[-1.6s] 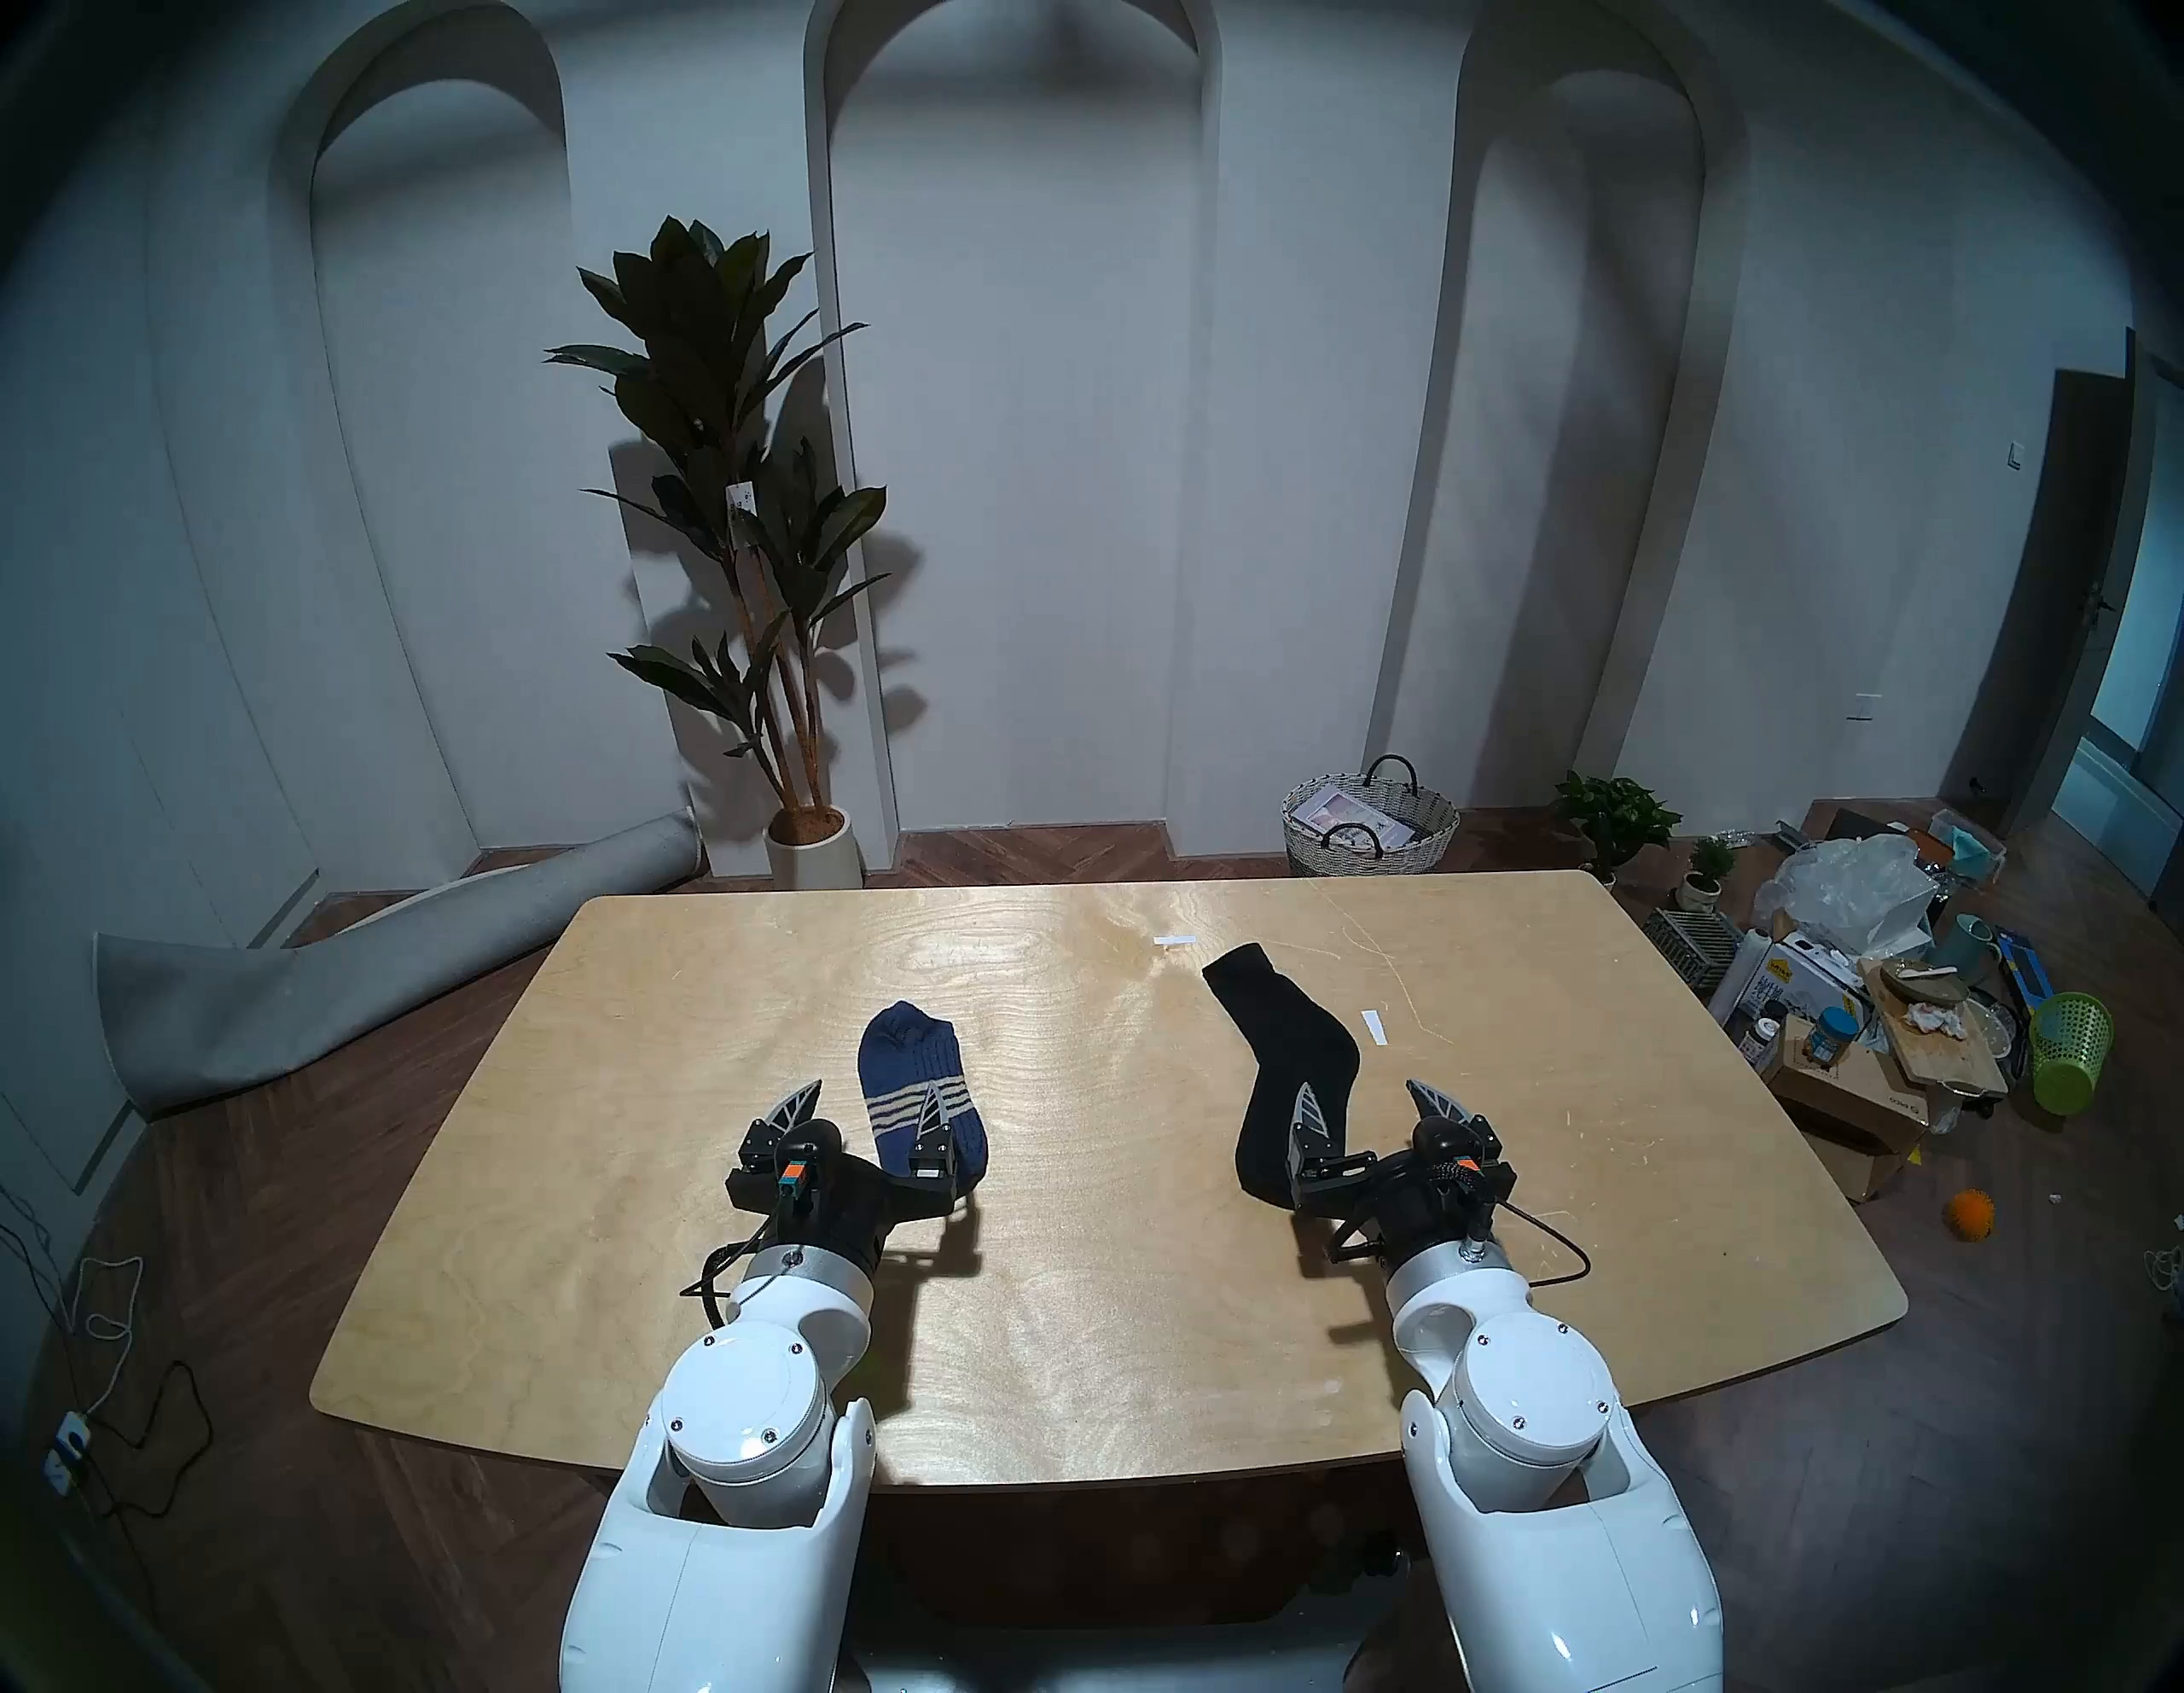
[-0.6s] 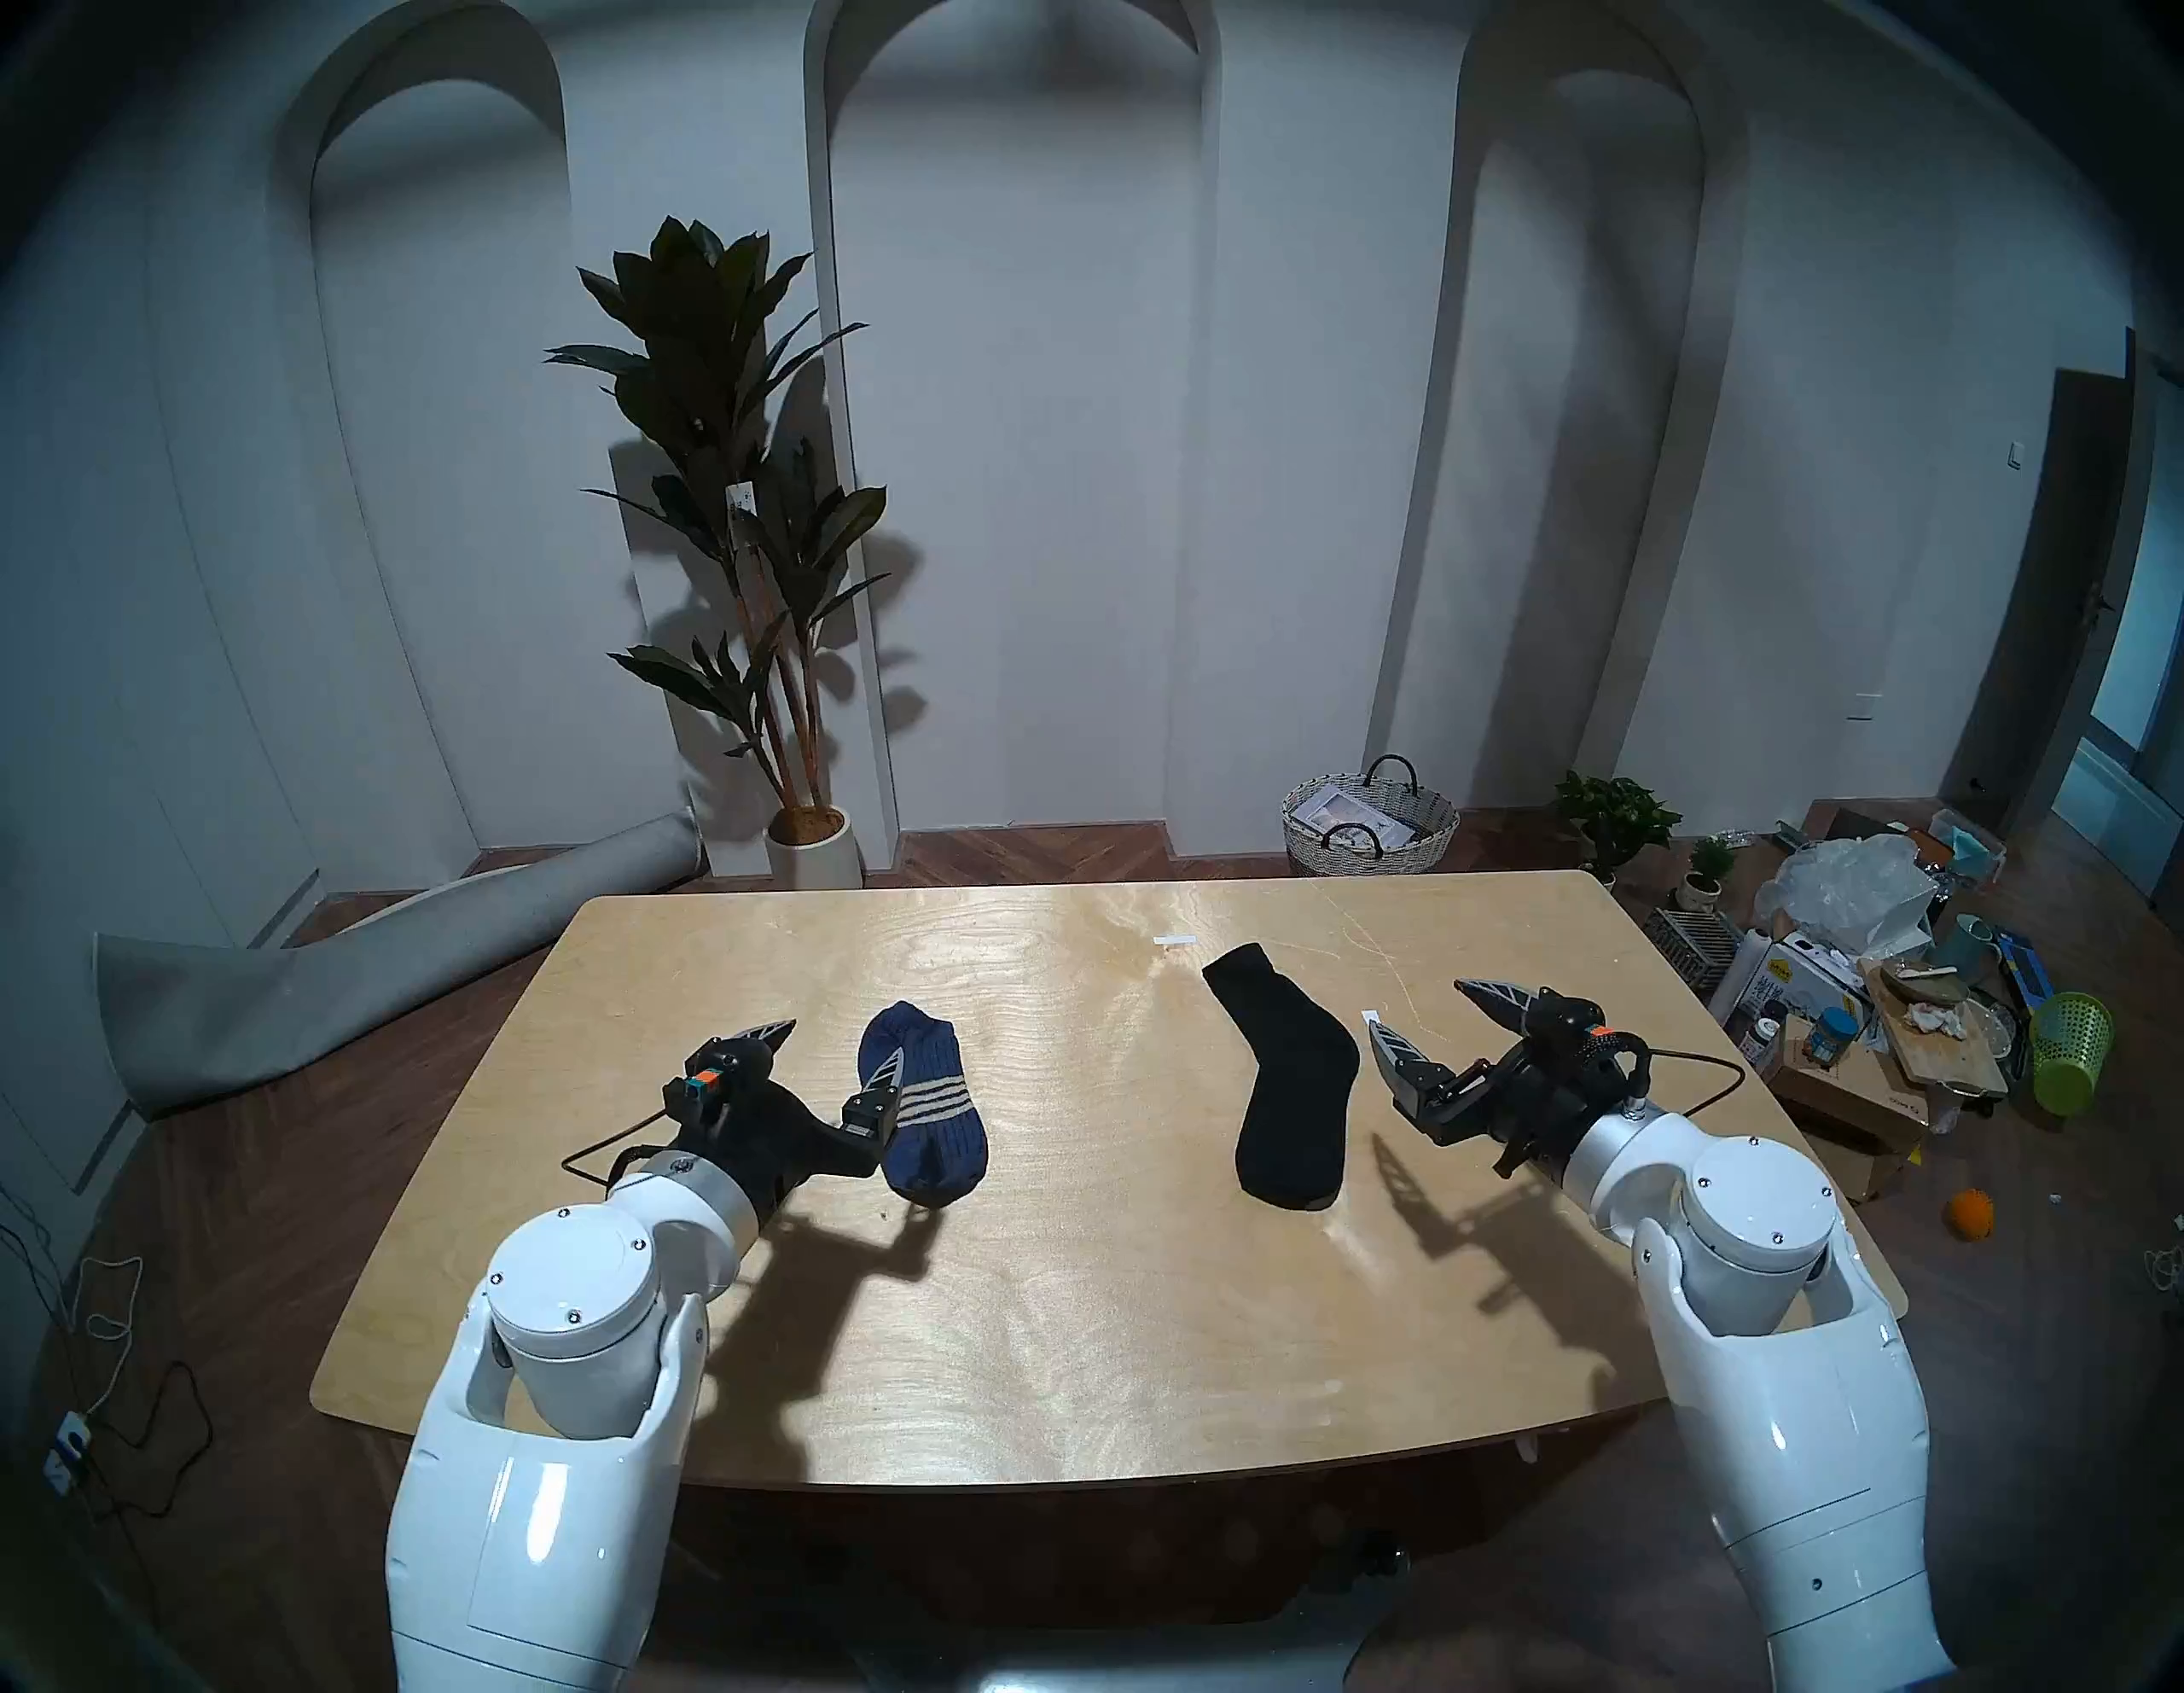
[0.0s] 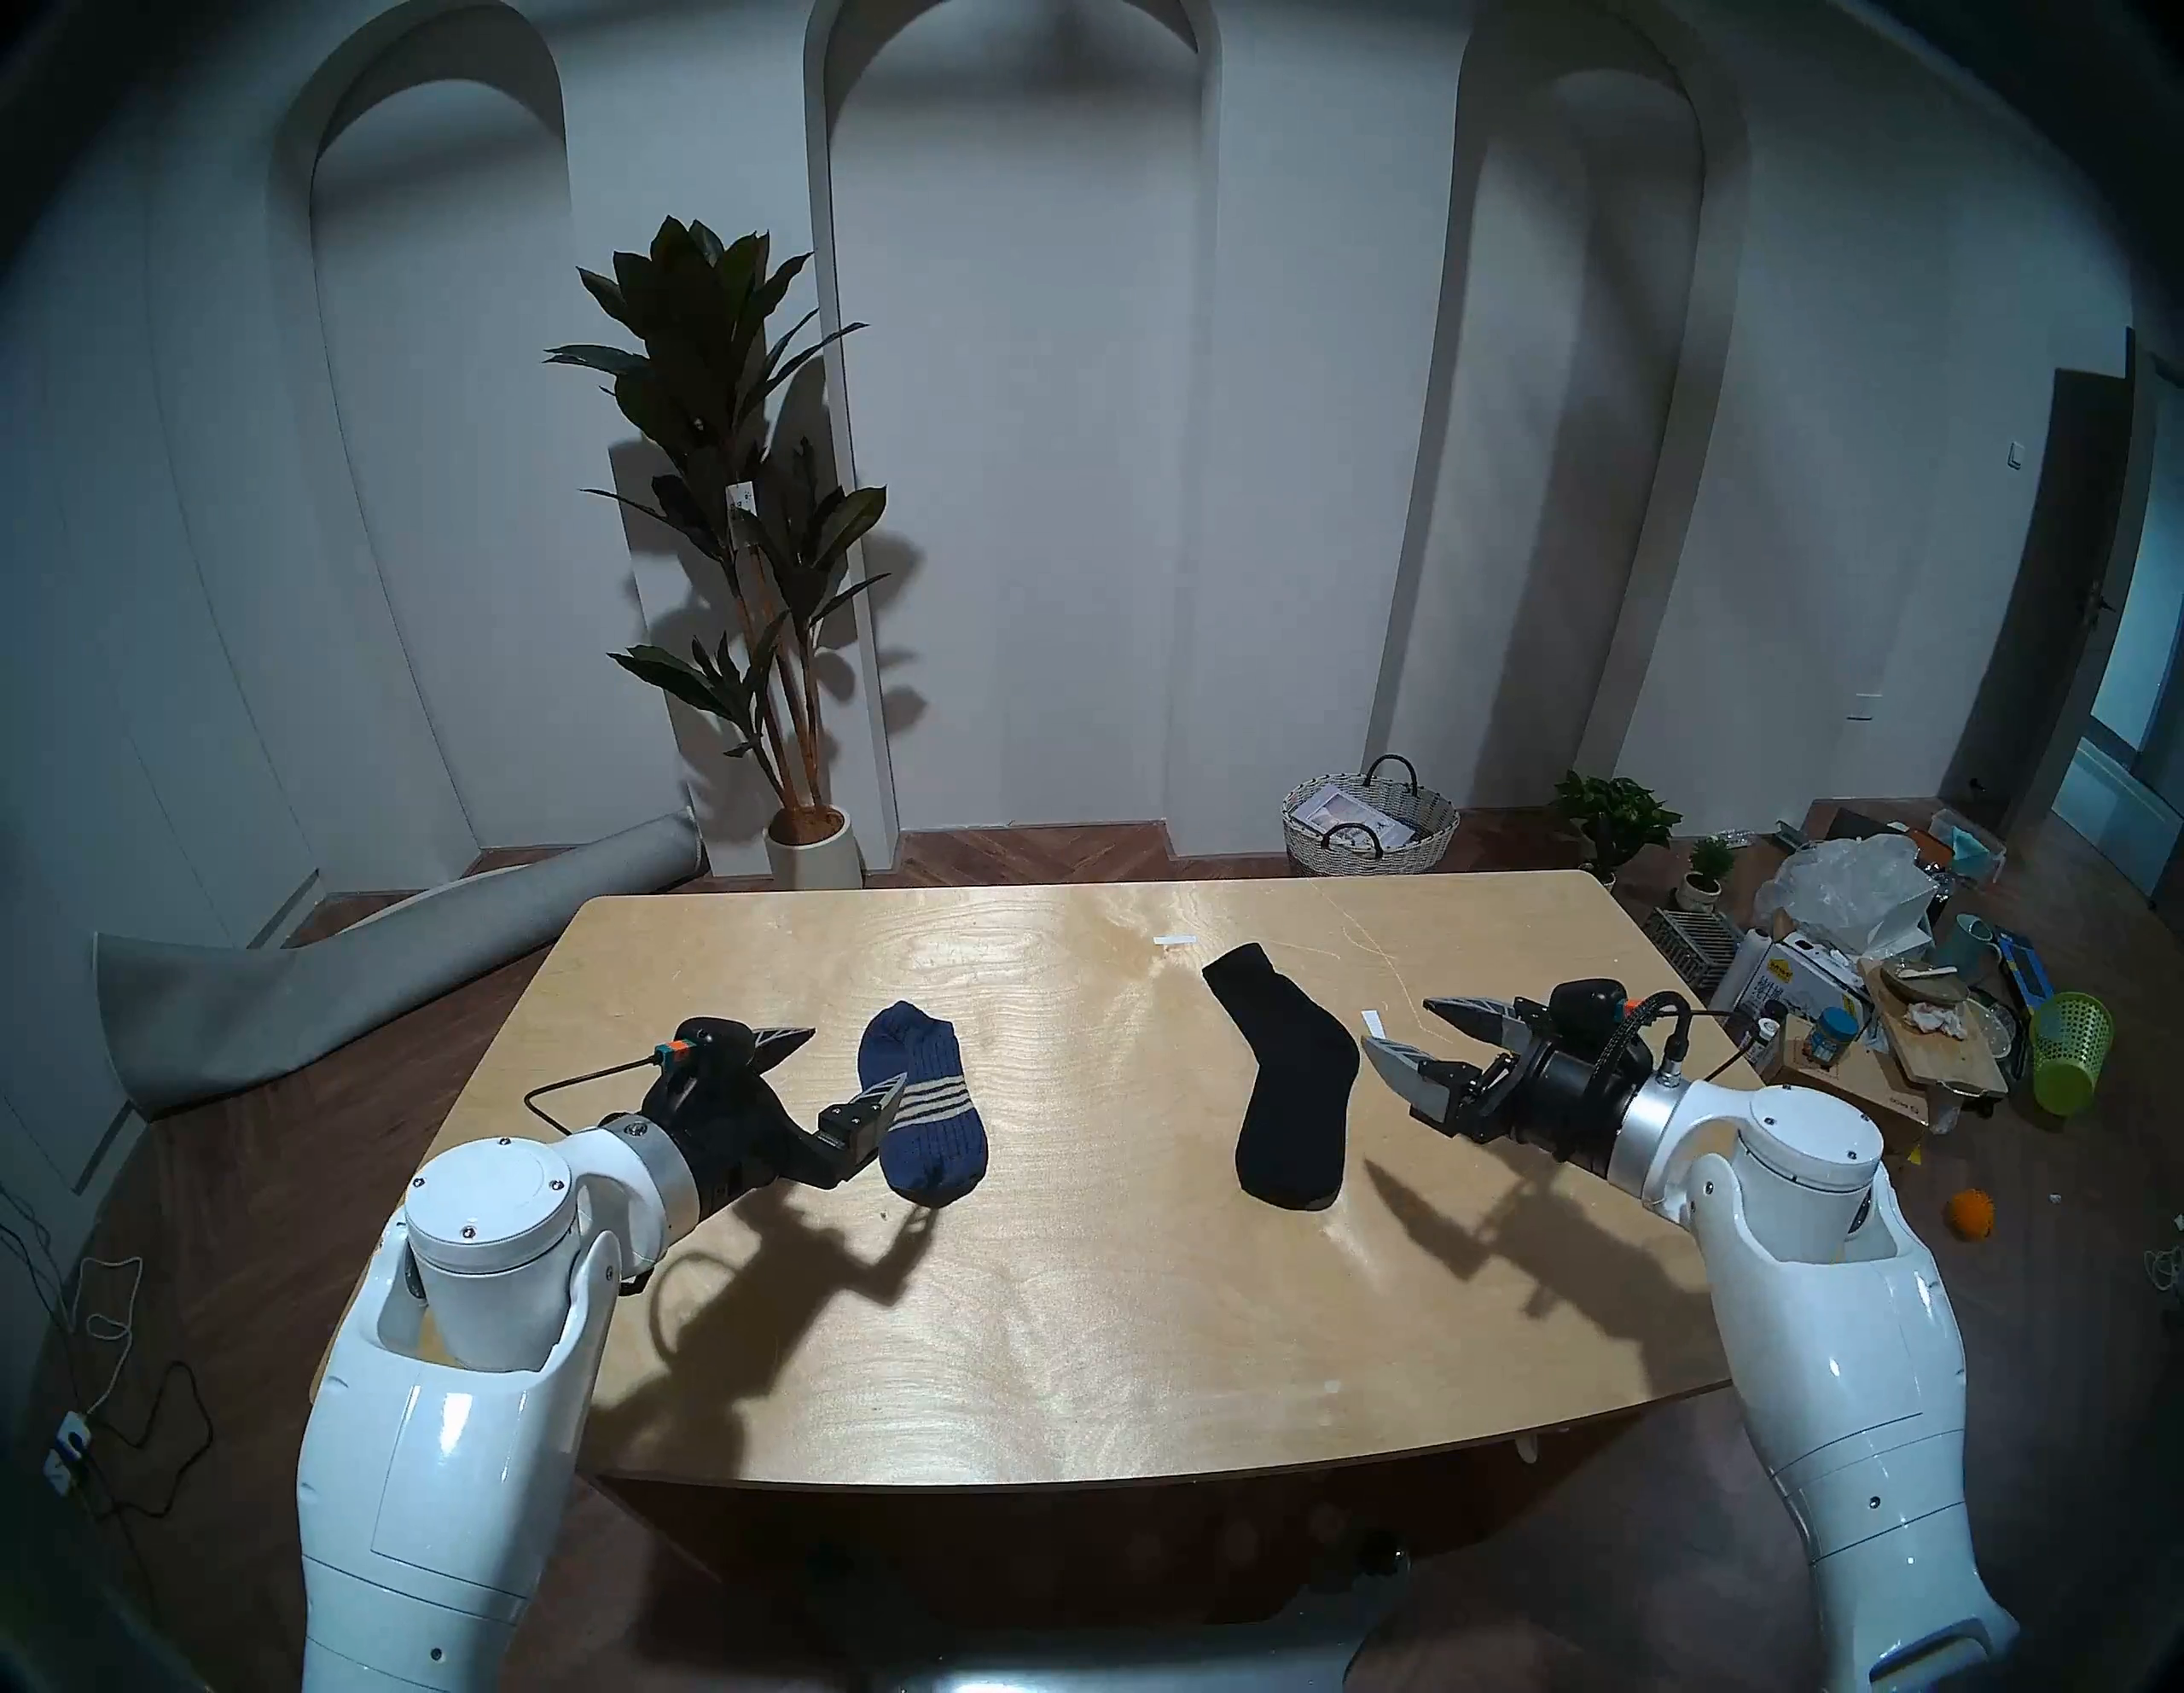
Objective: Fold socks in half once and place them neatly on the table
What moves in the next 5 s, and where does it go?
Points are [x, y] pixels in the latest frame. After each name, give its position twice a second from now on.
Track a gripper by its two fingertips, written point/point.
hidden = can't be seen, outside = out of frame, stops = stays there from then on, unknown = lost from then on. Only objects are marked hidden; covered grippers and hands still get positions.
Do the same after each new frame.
robot's left gripper: [816, 1037]/[900, 1078] [804, 996]/[887, 1019] [808, 975]/[885, 976] [767, 991]/[830, 964] [767, 998]/[818, 960] [814, 1032]/[859, 989] [841, 1031]/[887, 989] [835, 1035]/[884, 995] [842, 1040]/[893, 1001] [851, 1040]/[902, 1004] [877, 1046]/[928, 1012]
robot's right gripper: [1422, 1005]/[1363, 1039] [1464, 992]/[1421, 1003] [1461, 1013]/[1438, 997] [1477, 980]/[1454, 951] [1482, 949]/[1467, 913] [1469, 953]/[1463, 912] [1455, 953]/[1456, 907] [1454, 950]/[1462, 902] [1452, 953]/[1466, 902] stops

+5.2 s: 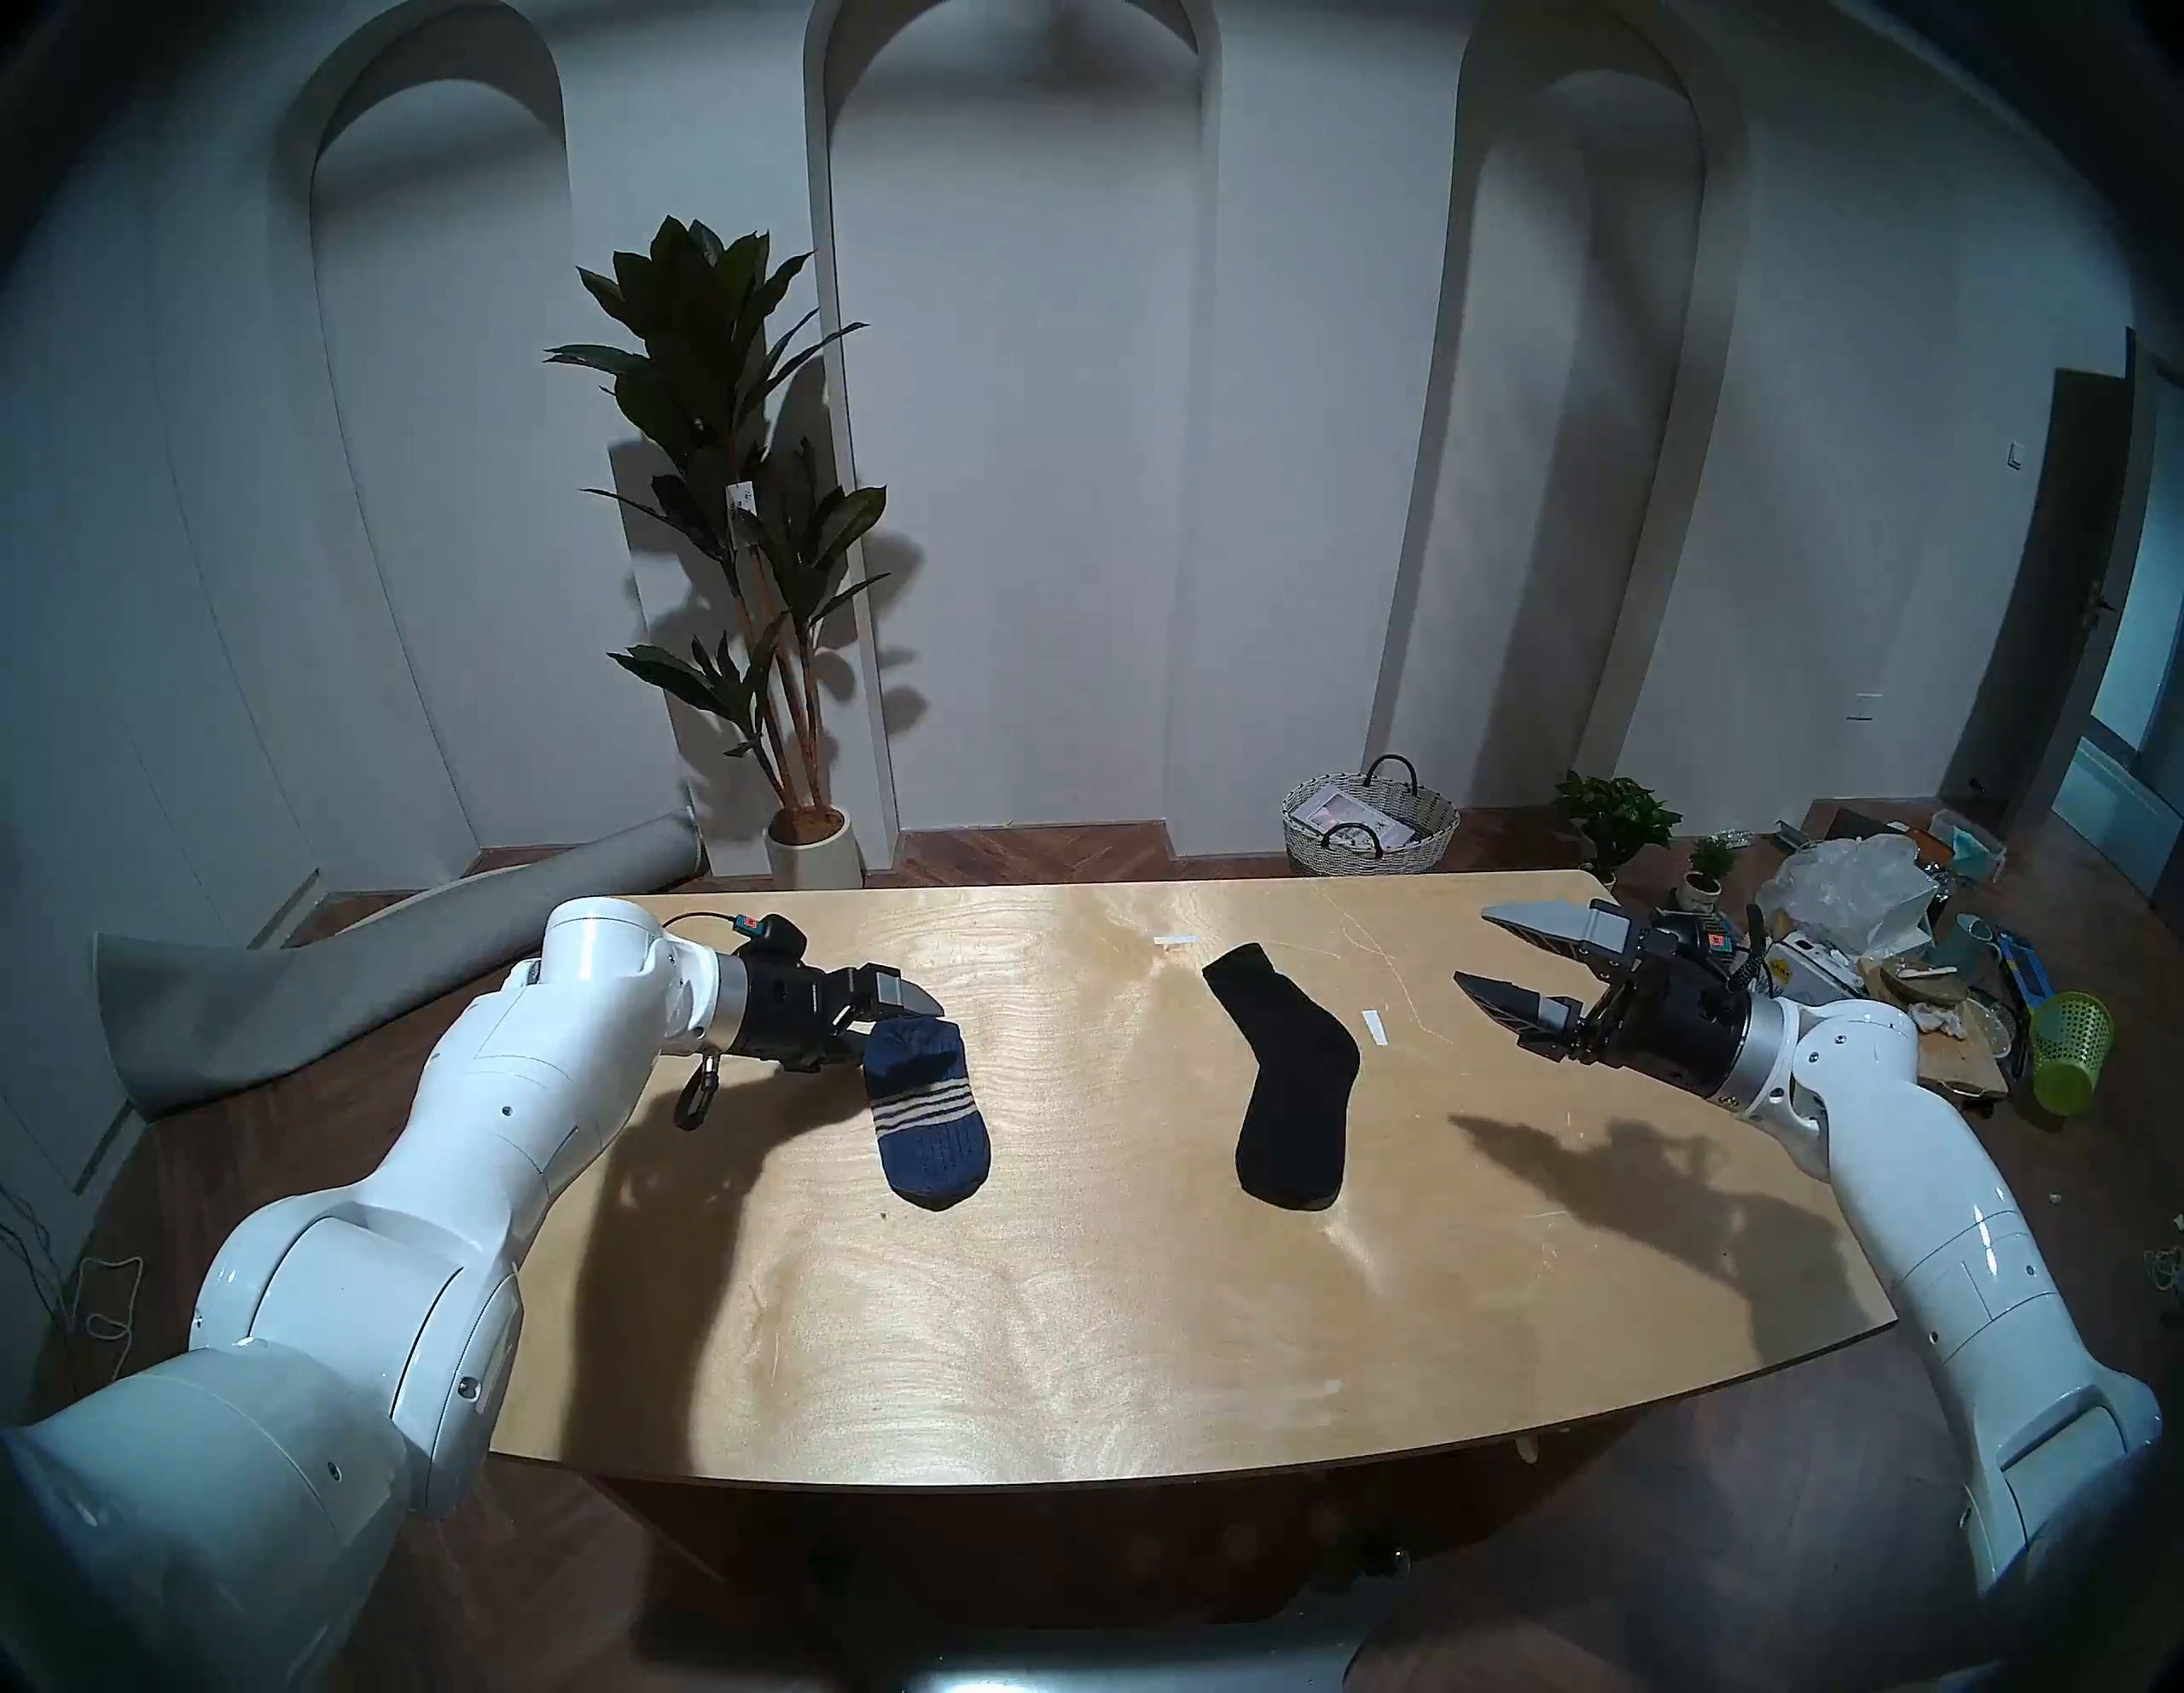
blue striped sock: [925, 1106] [942, 1120] [942, 1111] [932, 1085] [913, 1049] [921, 1060] [922, 1051] [920, 1053] [924, 1055] [919, 1066] [926, 1088]
robot's left gripper: [888, 1049]/[940, 1017] [901, 1061]/[926, 1046] [909, 1067]/[911, 1066] [891, 1008]/[893, 1007] [886, 980]/[887, 979] [907, 1013]/[909, 1013] [908, 982]/[909, 983] [896, 1012]/[898, 1013] [902, 1003]/[903, 1005] [889, 1024]/[891, 1026] [920, 1091]/[921, 1094]
robot's right gripper: [1455, 975]/[1483, 916] [1466, 994]/[1501, 930] [1473, 1002]/[1514, 933] [1473, 1012]/[1518, 937] [1467, 1025]/[1515, 944] [1467, 1029]/[1517, 946] [1469, 1032]/[1520, 946] [1466, 1025]/[1518, 938] [1459, 1035]/[1512, 947] stops

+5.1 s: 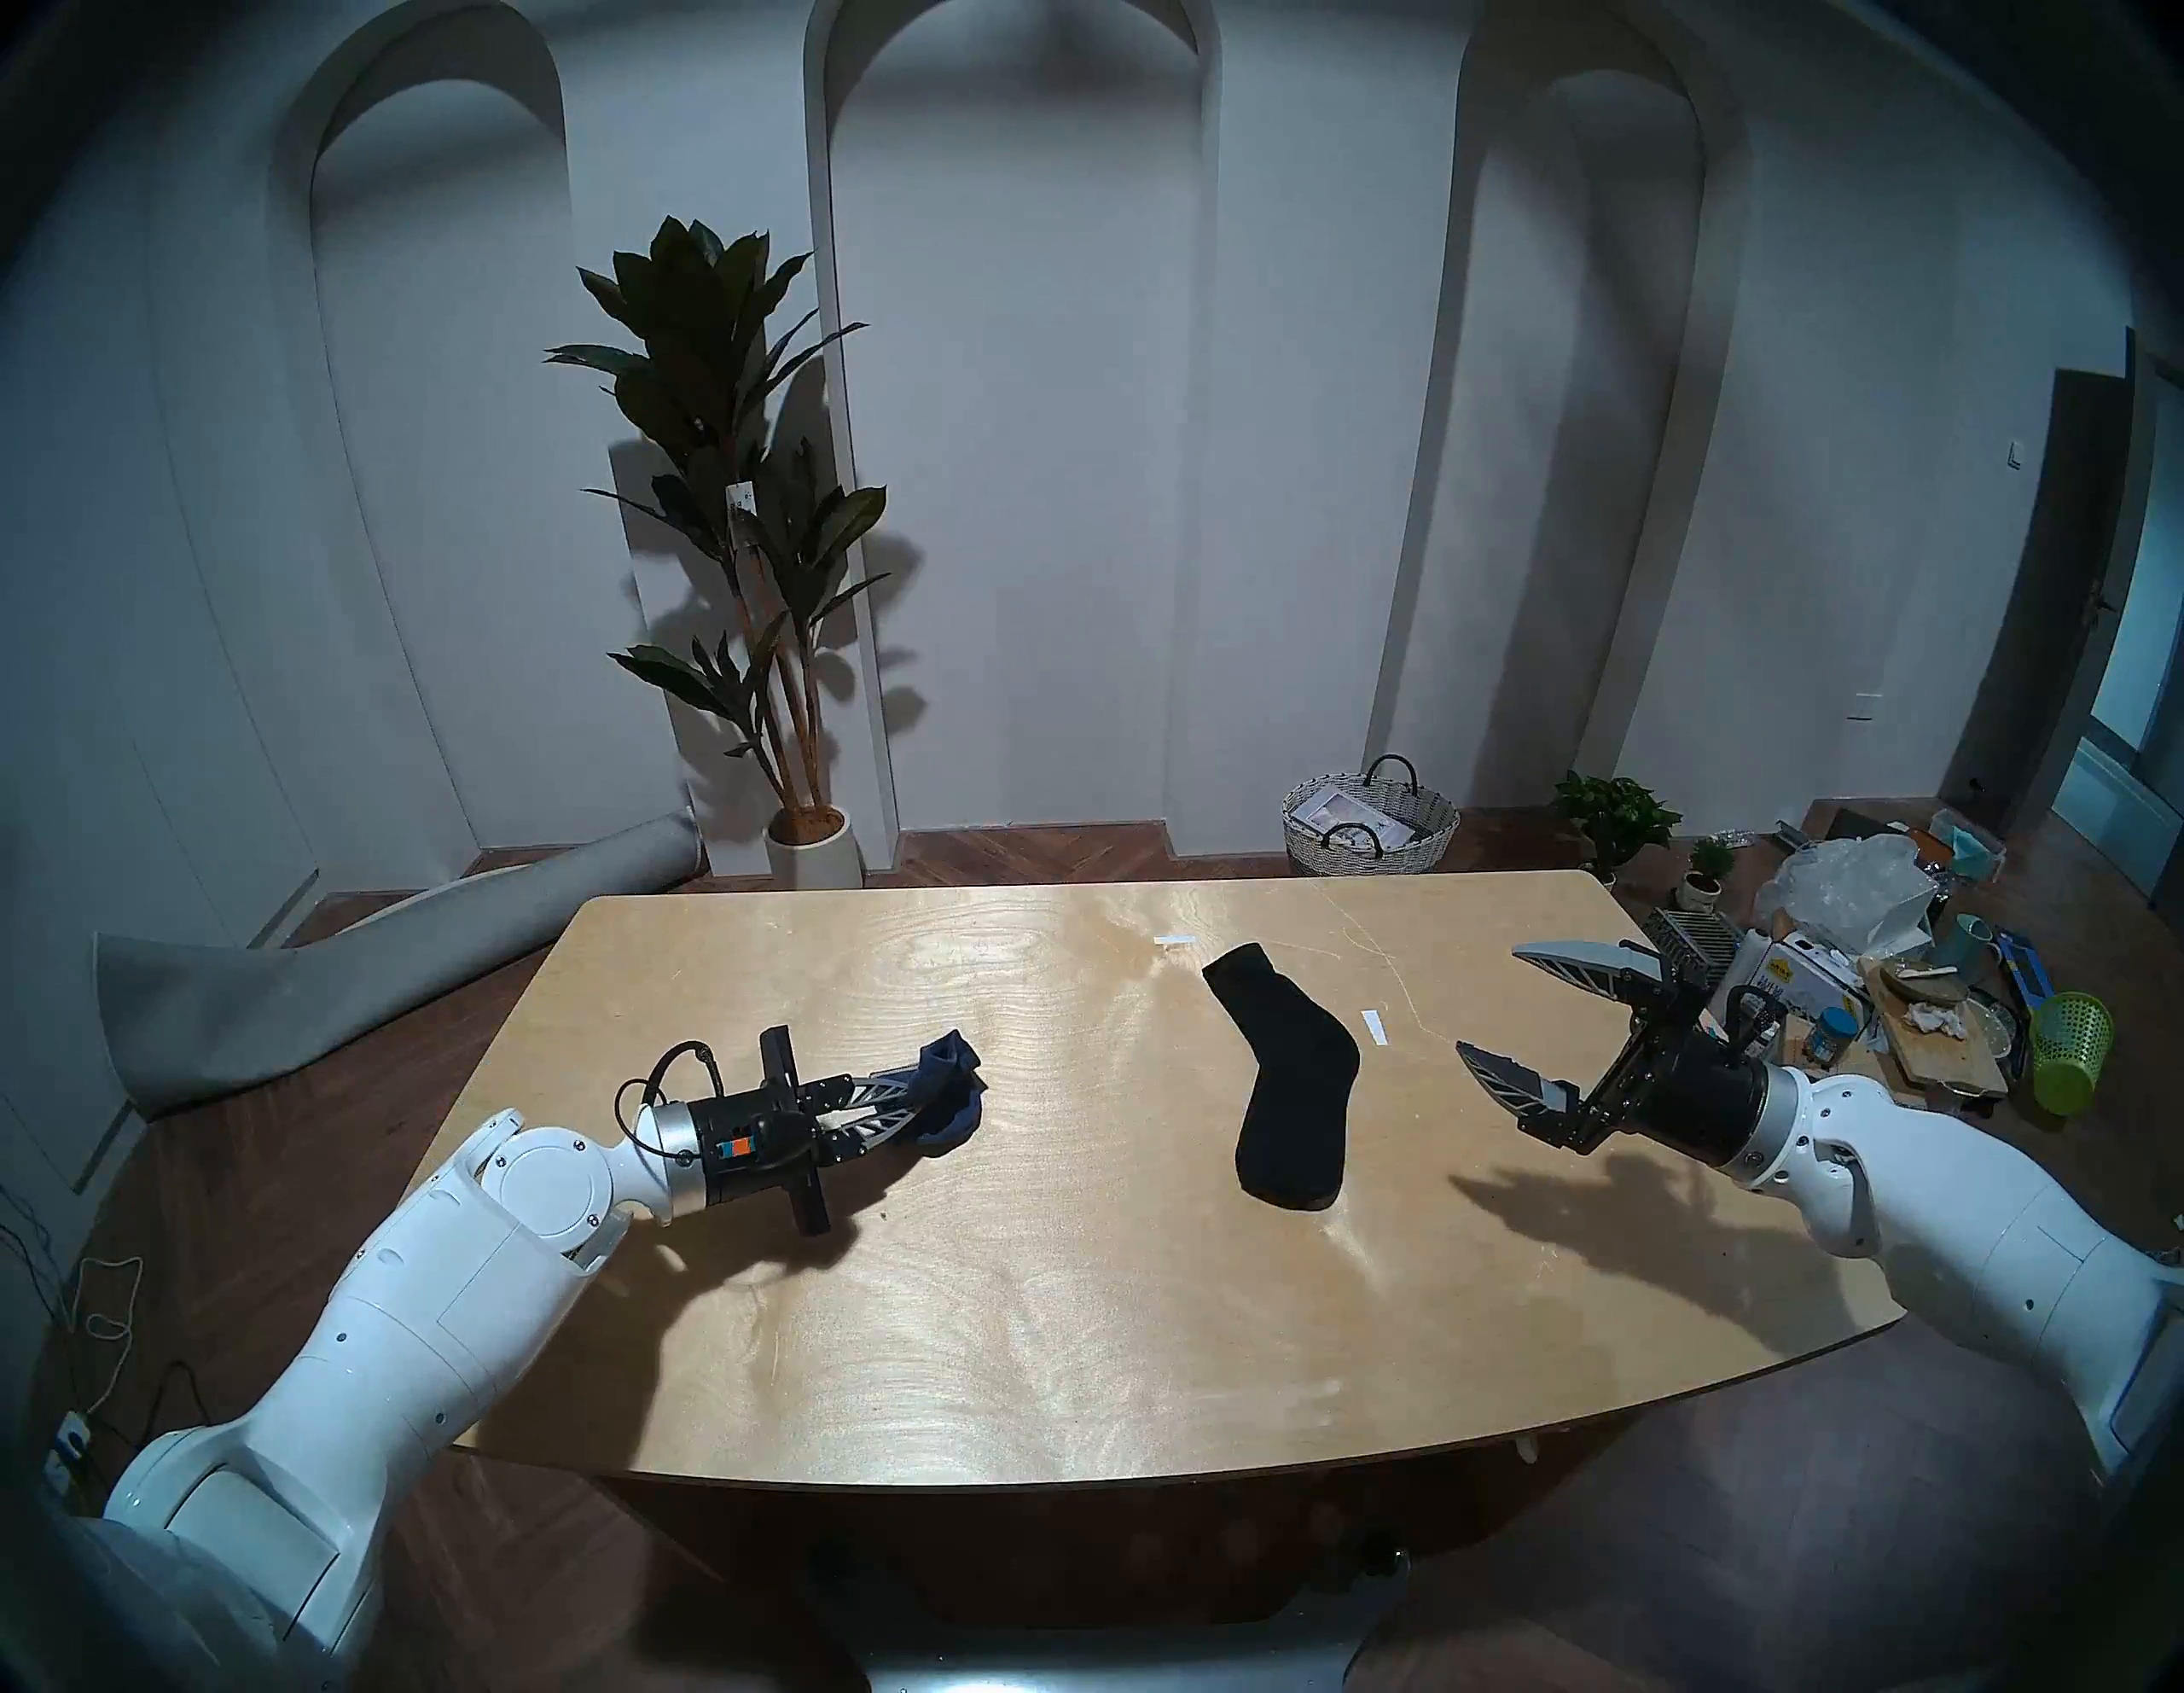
robot's left gripper: [919, 1089]/[922, 1107] [902, 1045]/[920, 1143] [854, 882]/[917, 967] [747, 673]/[848, 738] [666, 611]/[776, 647] [735, 671]/[833, 690] [775, 753]/[862, 776] [739, 813]/[817, 844] [732, 863]/[801, 898] [709, 868]/[774, 886] [728, 915]/[783, 904]
robot's right gripper: [1459, 1043]/[1513, 955] [1472, 1052]/[1525, 964] [1485, 1022]/[1541, 934] [1495, 959]/[1554, 871] [1490, 921]/[1540, 832] [1485, 960]/[1509, 877] [1474, 963]/[1482, 884] [1461, 964]/[1458, 888] [1441, 969]/[1429, 895] [1409, 979]/[1384, 909] [1391, 989]/[1359, 922]

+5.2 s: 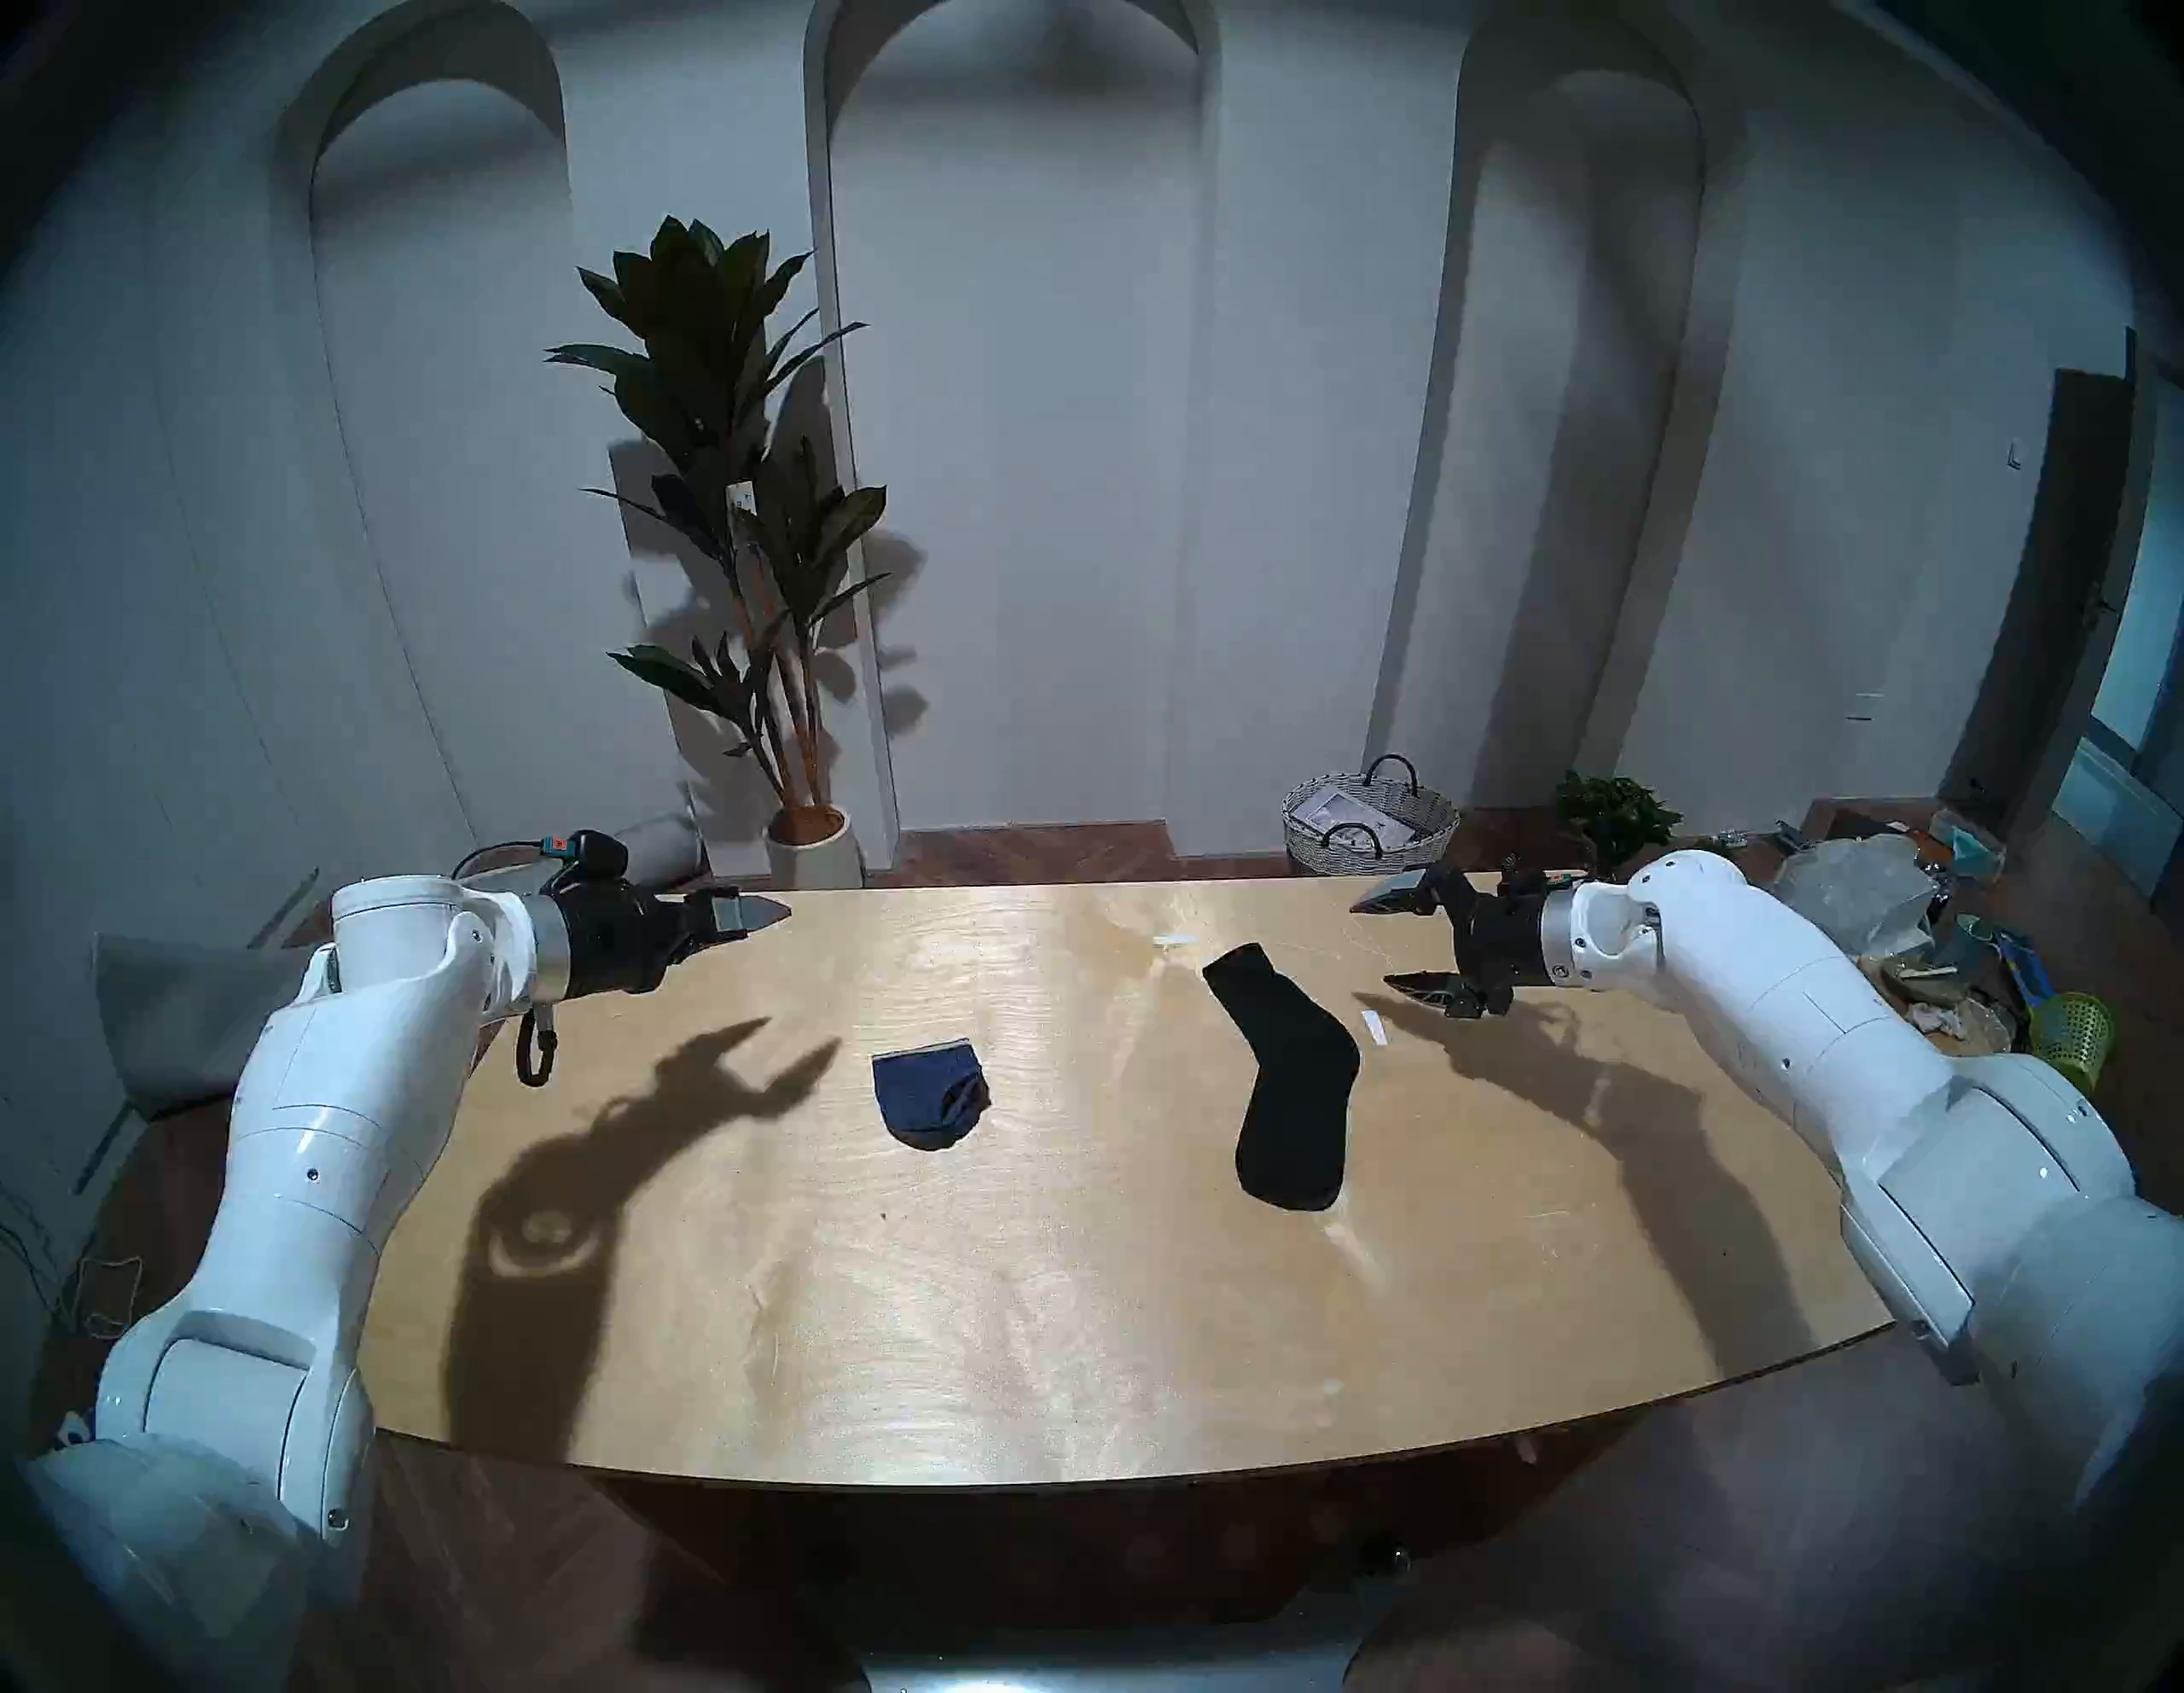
robot's left gripper: [734, 933]/[785, 914] [737, 961]/[786, 929] [747, 957]/[797, 925] [757, 967]/[811, 939] [779, 1005]/[838, 981] [778, 1015]/[838, 991] [758, 1021]/[819, 995] [747, 1033]/[809, 1007] [764, 1046]/[826, 1017] [762, 1053]/[824, 1021] [764, 1068]/[824, 1033]
robot's right gripper: [1383, 976]/[1351, 910] [1371, 972]/[1329, 911] [1345, 969]/[1298, 909] [1360, 957]/[1311, 899] [1349, 994]/[1301, 937] [1311, 997]/[1261, 942] [1282, 992]/[1230, 942] [1278, 1003]/[1227, 960] [1258, 988]/[1256, 987] [1278, 984]/[1276, 983] [1287, 975]/[1285, 974]

